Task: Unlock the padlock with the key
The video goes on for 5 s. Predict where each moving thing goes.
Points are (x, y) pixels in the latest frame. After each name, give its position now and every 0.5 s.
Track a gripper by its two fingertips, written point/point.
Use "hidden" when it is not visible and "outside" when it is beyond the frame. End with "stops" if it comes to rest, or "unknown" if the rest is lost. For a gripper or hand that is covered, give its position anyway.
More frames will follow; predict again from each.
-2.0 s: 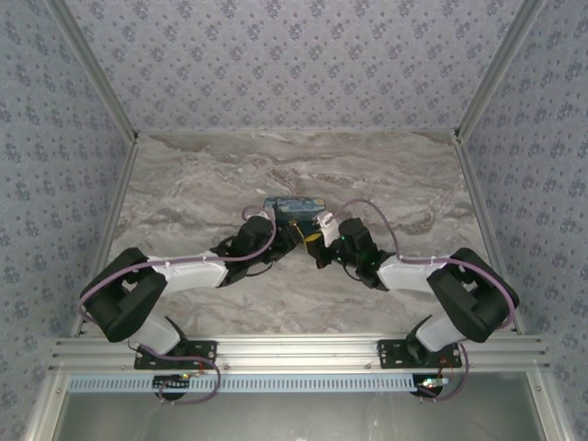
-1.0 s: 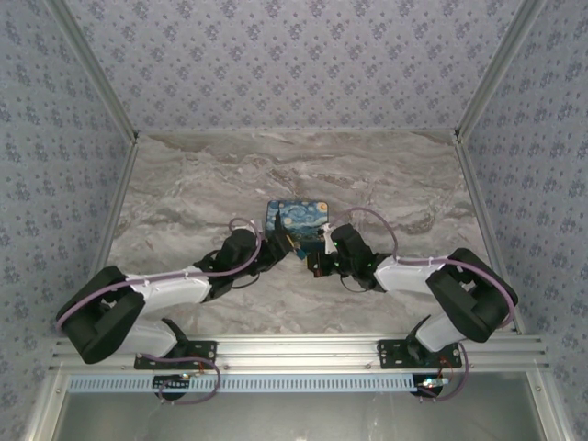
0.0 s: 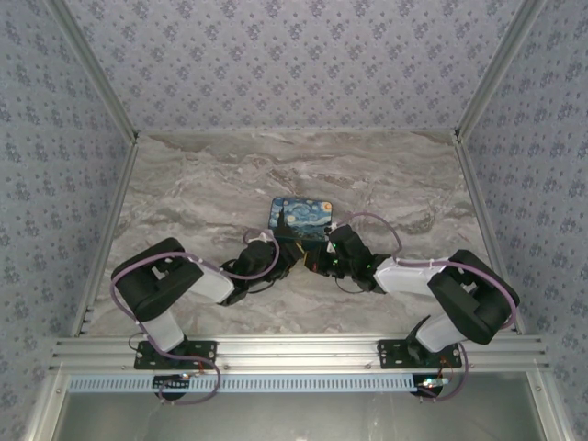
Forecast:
small blue padlock: (300, 250) (300, 249) (300, 248) (300, 248) (300, 248) (300, 248) (300, 247) (298, 245) (295, 243) (292, 241) (291, 239)
robot's left gripper: (298, 257)/(303, 251) (301, 257)/(305, 249) (303, 255)/(306, 248) (304, 253)/(306, 250) (303, 252)/(304, 251) (304, 250)/(305, 249) (302, 249)/(303, 248) (302, 248)/(303, 247) (301, 247)/(302, 246) (299, 245)/(299, 244) (297, 243)/(298, 242)
robot's right gripper: (305, 261)/(305, 261) (306, 257)/(306, 257) (306, 257)/(307, 257) (307, 256)/(309, 257) (318, 251)/(331, 253) (316, 275)/(331, 262) (318, 271)/(330, 257) (311, 264)/(322, 250) (307, 255)/(316, 243) (305, 250)/(312, 242) (304, 247)/(305, 246)

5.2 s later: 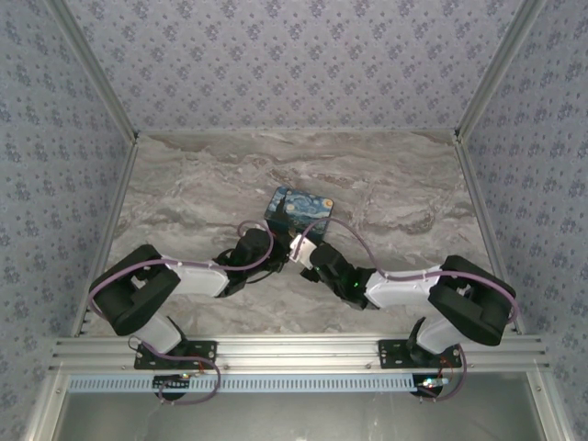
small blue padlock: (290, 238) (291, 239) (292, 246) (293, 250) (299, 250) (297, 248) (296, 247) (297, 246) (305, 243) (314, 240) (321, 239)
small metal key: hidden (297, 248) (297, 257) (299, 260) (303, 258) hidden hidden hidden hidden (321, 248) (325, 247)
robot's left gripper: (297, 243)/(298, 242) (298, 243)/(298, 242) (294, 252)/(294, 252) (294, 255)/(295, 255) (298, 255)/(299, 254) (297, 256)/(298, 256) (298, 256)/(298, 256) (296, 254)/(299, 250) (276, 246)/(285, 234) (238, 240)/(259, 219) (254, 225)/(277, 210)
robot's right gripper: (304, 247)/(305, 246) (304, 249)/(306, 246) (314, 249)/(329, 237) (318, 263)/(335, 250) (311, 274)/(326, 257) (302, 267)/(314, 251) (302, 261)/(310, 250) (302, 256)/(303, 255) (311, 253)/(311, 253) (318, 250)/(318, 250) (325, 249)/(326, 249)

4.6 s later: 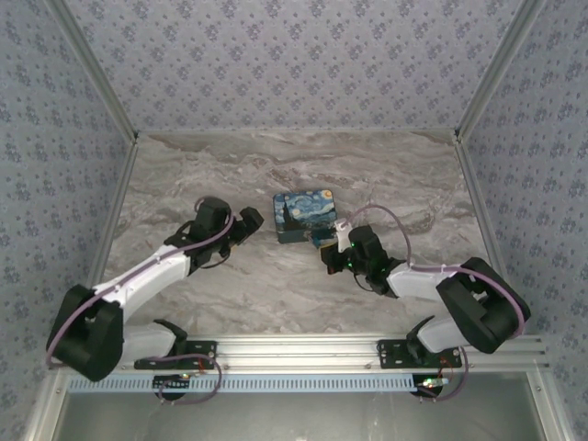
robot's left gripper: (237, 239)/(258, 219) (256, 226)/(279, 211) (254, 239)/(277, 225) (263, 225)/(286, 212) (269, 228)/(293, 216) stops
robot's right gripper: (321, 250)/(321, 249) (327, 249)/(327, 249) (330, 250)/(330, 251) (330, 252)/(330, 252) (330, 253)/(330, 253) (334, 255)/(342, 256) (330, 240)/(344, 242) (315, 235)/(329, 237) (310, 237)/(322, 237) (314, 239)/(322, 239) (317, 238)/(322, 238)

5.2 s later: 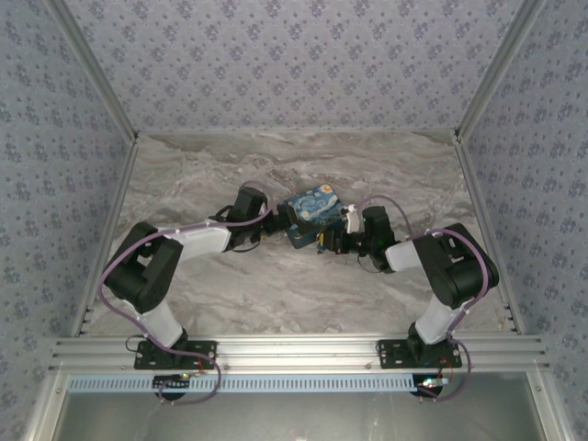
small blue padlock: (321, 243) (322, 243) (327, 238) (333, 232) (335, 251) (333, 277) (327, 285) stops
small metal key: (319, 252) (321, 252) (326, 246) (332, 240) (334, 261) (332, 287) (327, 294) stops
robot's left gripper: (269, 230)/(293, 218) (268, 231)/(292, 219) (269, 231)/(293, 219) (269, 232)/(293, 220) (260, 233)/(284, 221) (247, 234)/(272, 221) (233, 233)/(260, 221) (220, 229)/(249, 219) (180, 222)/(215, 214) (168, 229)/(204, 225) (159, 232)/(195, 226)
robot's right gripper: (319, 238)/(322, 238) (323, 238)/(324, 238) (329, 236)/(330, 236) (336, 227)/(336, 227) (344, 239)/(345, 240) (333, 275)/(334, 275) (320, 277)/(321, 277) (321, 267)/(331, 266) (366, 223)/(386, 228) (408, 215)/(440, 228) (419, 236)/(452, 248)

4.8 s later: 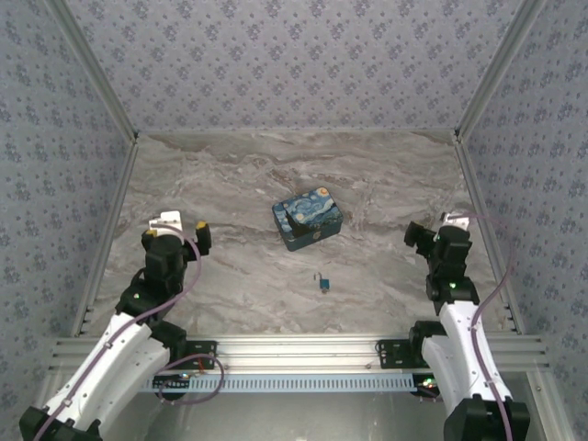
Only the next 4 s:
robot's left gripper: (162, 228)/(199, 224) (157, 235)/(192, 228) (151, 232)/(185, 222) (159, 225)/(192, 220) (172, 218)/(204, 218) (163, 204)/(194, 201) (165, 210)/(196, 206) (165, 210)/(196, 207) unknown
robot's right gripper: (418, 225)/(451, 237) (419, 233)/(451, 246) (393, 218)/(424, 221) (393, 207)/(424, 209) stops

